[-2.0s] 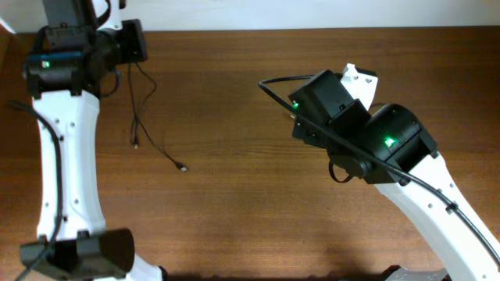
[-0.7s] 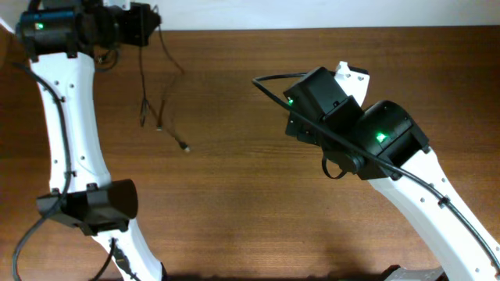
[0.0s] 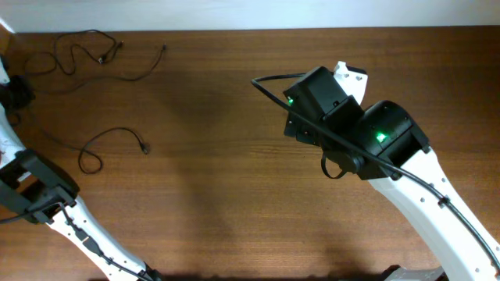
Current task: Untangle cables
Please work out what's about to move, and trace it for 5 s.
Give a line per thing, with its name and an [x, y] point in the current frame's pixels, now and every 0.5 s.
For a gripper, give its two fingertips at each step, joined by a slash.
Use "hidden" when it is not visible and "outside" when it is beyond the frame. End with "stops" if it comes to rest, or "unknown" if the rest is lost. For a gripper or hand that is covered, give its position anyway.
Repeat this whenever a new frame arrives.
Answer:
long black cable: [78, 111] [65, 111] [61, 110] [61, 108] [62, 108] [62, 108] [64, 107] [67, 106] stops
robot's left gripper: [31, 90]/[31, 90] outside/[8, 77] outside/[10, 114] [74, 106]/[101, 86] [97, 132]/[112, 114] [101, 134]/[105, 127] [114, 105]/[115, 104] [108, 85]/[123, 64] [107, 91]/[120, 70] [116, 88]/[116, 88] [64, 88]/[83, 61]
robot's right gripper: [300, 114]/[348, 125] [299, 112]/[347, 124] [299, 116]/[348, 126] [299, 118]/[347, 127] [294, 120]/[341, 128] [294, 120]/[341, 128] [294, 120]/[341, 128] [292, 119]/[339, 127] [292, 122]/[339, 129] stops

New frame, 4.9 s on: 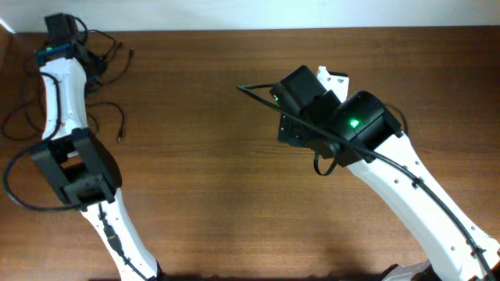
robot's left gripper: [87, 88]/[97, 73] [53, 90]/[66, 68] [63, 86]/[67, 79] [70, 85]/[70, 85] [98, 86]/[98, 86] [101, 78]/[104, 76] [109, 95]/[109, 95] [80, 114]/[80, 114] [47, 62]/[59, 53] [72, 87]/[72, 87] [58, 86]/[58, 86]

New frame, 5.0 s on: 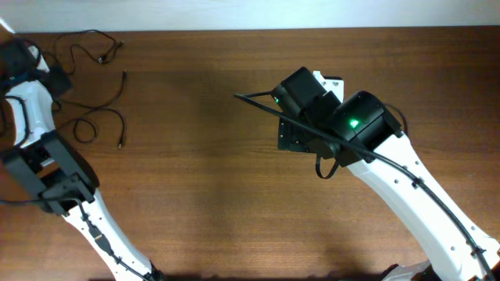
robot's left gripper: [58, 86]/[58, 86] [121, 84]/[121, 84] [117, 106]/[117, 106] [99, 96]/[99, 96] [28, 151]/[28, 151] [31, 151]/[31, 151] [37, 135]/[37, 135] [25, 126]/[52, 106] [163, 62]/[186, 48] [236, 106]/[269, 104] [226, 104]/[261, 105]
robot's right gripper: [292, 131]/[339, 134] [291, 132]/[338, 135] [291, 132]/[337, 135] [291, 132]/[337, 134] [288, 131]/[335, 133] [288, 131]/[335, 133] [286, 134]/[332, 136] [284, 135]/[330, 137] [359, 121]/[404, 137] [341, 123]/[375, 138] [333, 133]/[350, 141]

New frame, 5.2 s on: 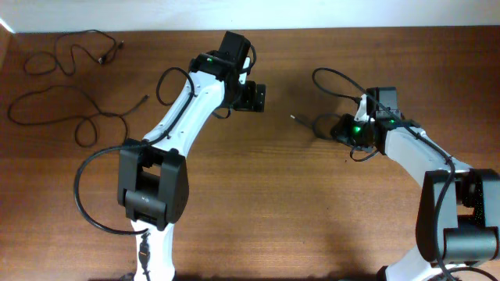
short black cable: [328, 126] [344, 133] [352, 138] [343, 141] [331, 140] [328, 145] [330, 148] [325, 142] [327, 143] [331, 145] [331, 147]
robot's left gripper: [225, 104]/[260, 105] [225, 104]/[260, 105] [226, 105]/[261, 106] [242, 115]/[276, 115] [243, 116]/[276, 115] [244, 116]/[277, 116] [290, 118]/[305, 128] [311, 133]/[315, 137] [303, 122]/[317, 135] [322, 123]/[329, 137] [336, 127]/[336, 127]
robot's right gripper: [332, 131]/[341, 135] [347, 135]/[347, 135] [366, 125]/[366, 125] [358, 105]/[358, 106] [354, 130]/[354, 131] [347, 109]/[347, 109] [376, 108]/[376, 110] [353, 113]/[353, 113] [370, 113]/[370, 114] [361, 115]/[361, 115] [372, 135]/[381, 152]

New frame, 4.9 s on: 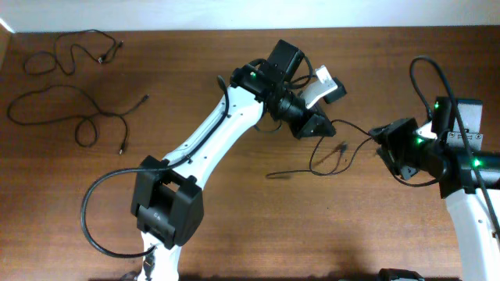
short black cable: [328, 152] [347, 112] [347, 116] [339, 116] [330, 119] [323, 120] [305, 112] [292, 106] [290, 112] [321, 124] [312, 128]
robot's left gripper: [334, 132]/[334, 132] [341, 95]/[341, 95] [335, 82]/[335, 82] [286, 90]/[286, 90] [277, 94]/[277, 94] [261, 92]/[261, 92] [236, 80]/[236, 80] [233, 73]/[233, 73] [257, 71]/[257, 71] [301, 64]/[301, 64] [310, 84]/[310, 84]
robot's right gripper: [370, 133]/[377, 149] [363, 136]/[383, 159] [357, 149]/[374, 168] [396, 128]/[415, 145] [381, 123]/[419, 143] [376, 122]/[412, 142] [350, 107]/[381, 119] [352, 100]/[381, 111] [361, 111]/[394, 128] [338, 116]/[363, 133] [333, 117]/[356, 116]

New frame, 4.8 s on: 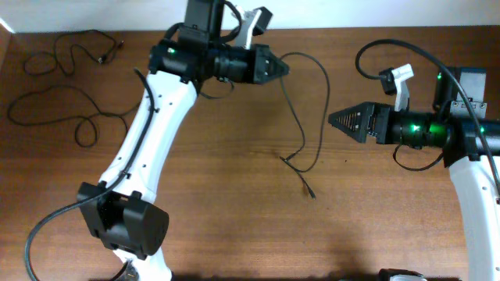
short black cable: [304, 123] [325, 136] [336, 123] [342, 113] [343, 115] [343, 141] [315, 133] [294, 128] [284, 125] [316, 35] [272, 79]
robot's left gripper: [286, 70]/[286, 70] [316, 86]/[316, 86] [298, 79]/[306, 79] [247, 83]/[272, 84] [246, 84]/[271, 86] [298, 75]/[310, 61] [301, 78]/[308, 60] [304, 73]/[306, 67] [285, 67]/[285, 67] [322, 37]/[322, 37] [253, 58]/[253, 58]
robot's right gripper: [331, 118]/[350, 120] [340, 116]/[360, 117] [345, 118]/[345, 118] [369, 114]/[369, 114] [374, 122]/[374, 122] [347, 112]/[348, 112] [307, 108]/[307, 108] [301, 105]/[301, 105] [321, 120]/[354, 121] [358, 130]/[397, 137] [353, 129]/[393, 137]

